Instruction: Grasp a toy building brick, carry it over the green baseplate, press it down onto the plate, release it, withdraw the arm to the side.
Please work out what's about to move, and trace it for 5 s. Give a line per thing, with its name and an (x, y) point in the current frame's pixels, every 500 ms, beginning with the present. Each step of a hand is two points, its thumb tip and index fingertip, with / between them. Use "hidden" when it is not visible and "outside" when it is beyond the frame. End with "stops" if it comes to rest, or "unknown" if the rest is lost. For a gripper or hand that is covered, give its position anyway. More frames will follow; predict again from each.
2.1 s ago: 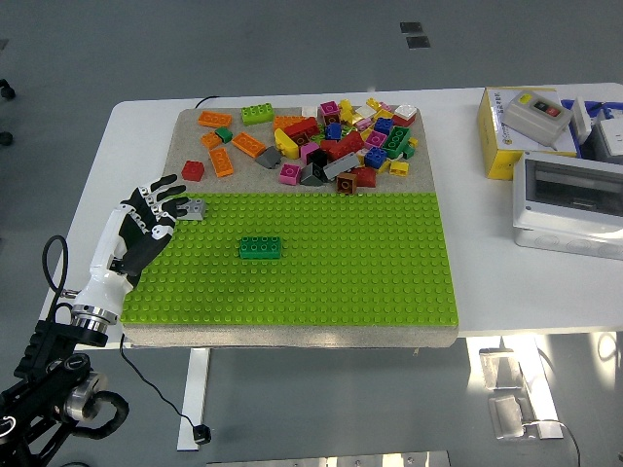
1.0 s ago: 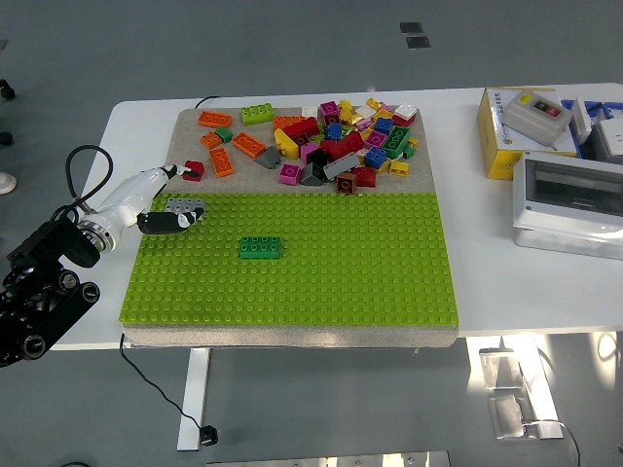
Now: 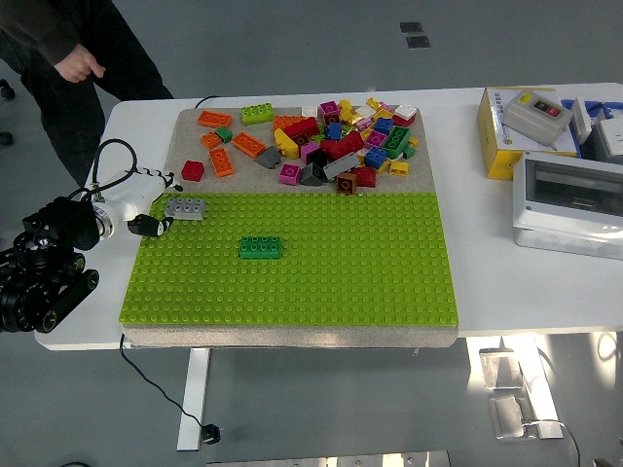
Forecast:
light gray toy brick: (185, 208) (185, 208) (179, 213) (165, 223) (206, 240) (213, 241) (218, 246) (219, 246) stops
pink square toy brick: (290, 174) (290, 174) (290, 174) (290, 174) (290, 174) (290, 174) (290, 174) (290, 174) hidden (243, 102) (218, 72)
dark green toy brick: (396, 141) (396, 141) (396, 141) (396, 141) (396, 141) (394, 141) (394, 137) (410, 144) stops
white and black robot hand: (172, 219)/(182, 190) (175, 220)/(186, 197) (172, 221)/(179, 202) (158, 232)/(164, 212) (197, 248)/(205, 228) (205, 250)/(213, 231) (209, 254)/(218, 234) (212, 255)/(219, 235) (213, 255)/(220, 236) stops
human hand on the left: (102, 75)/(88, 75) (88, 52)/(81, 55) (168, 70)/(165, 77) (190, 58)/(188, 65) (210, 38)/(211, 46) (220, 32)/(220, 40) (218, 35)/(219, 43) (222, 27)/(222, 35) (222, 21)/(221, 28) (216, 30)/(215, 41) (221, 59)/(218, 84)
human hand on the right: outside outside (328, 25)/(333, 35) (327, 72)/(334, 79) (351, 116)/(359, 123) (390, 129)/(402, 150) (388, 127)/(401, 143) (295, 162)/(305, 171) (271, 166)/(282, 177) (240, 110)/(247, 125) (249, 33)/(257, 42)

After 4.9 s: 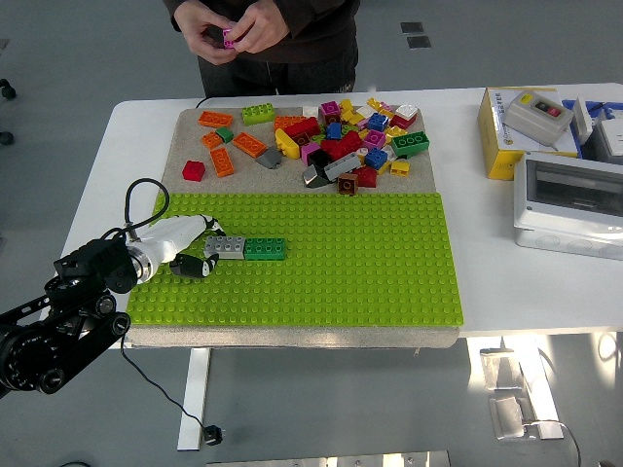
pink square toy brick: (232, 38) (165, 206) (173, 211) stops
white and black robot hand: (217, 255)/(225, 236) (217, 253)/(225, 234) (216, 251)/(224, 233) (216, 252)/(227, 232) (215, 247)/(224, 222) (227, 248)/(225, 220) (235, 255)/(229, 237) (230, 255)/(222, 240) (227, 256)/(220, 243) (228, 255)/(221, 244) (238, 239)/(230, 226)
human hand on the left: (235, 25)/(234, 51) (165, 196)/(156, 216) (133, 163)/(118, 176) (109, 2)/(103, 7) outside outside outside outside outside outside outside
human hand on the right: (228, 38)/(237, 49) (335, 15)/(341, 18) (301, 10)/(304, 14) (274, 50)/(282, 55) (133, 35)/(146, 48) outside outside outside outside outside outside

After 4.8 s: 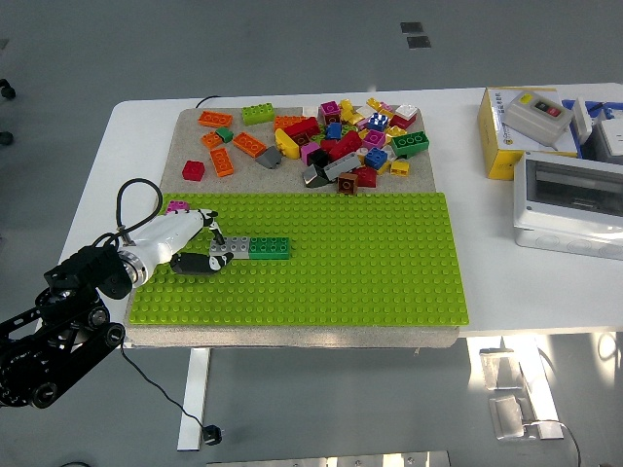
white and black robot hand: (232, 255)/(223, 243) (248, 215)/(240, 201) (227, 176)/(224, 155) (170, 170)/(175, 142) (138, 183)/(147, 153) (174, 182)/(186, 152) (186, 186)/(200, 155) (185, 188)/(199, 159) (180, 195)/(192, 166) (172, 208)/(185, 180) (167, 217)/(177, 189)

